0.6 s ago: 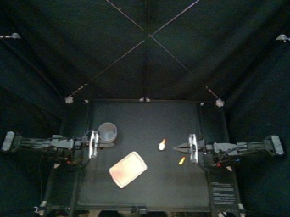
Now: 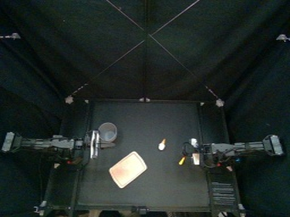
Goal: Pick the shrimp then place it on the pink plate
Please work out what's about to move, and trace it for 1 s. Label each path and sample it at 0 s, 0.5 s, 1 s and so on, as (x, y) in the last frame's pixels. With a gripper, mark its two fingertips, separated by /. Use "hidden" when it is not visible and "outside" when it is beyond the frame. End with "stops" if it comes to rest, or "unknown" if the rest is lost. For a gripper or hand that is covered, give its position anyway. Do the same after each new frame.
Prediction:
right gripper: (183, 152)/(183, 153) (182, 152)/(183, 157) (178, 154)/(180, 162)

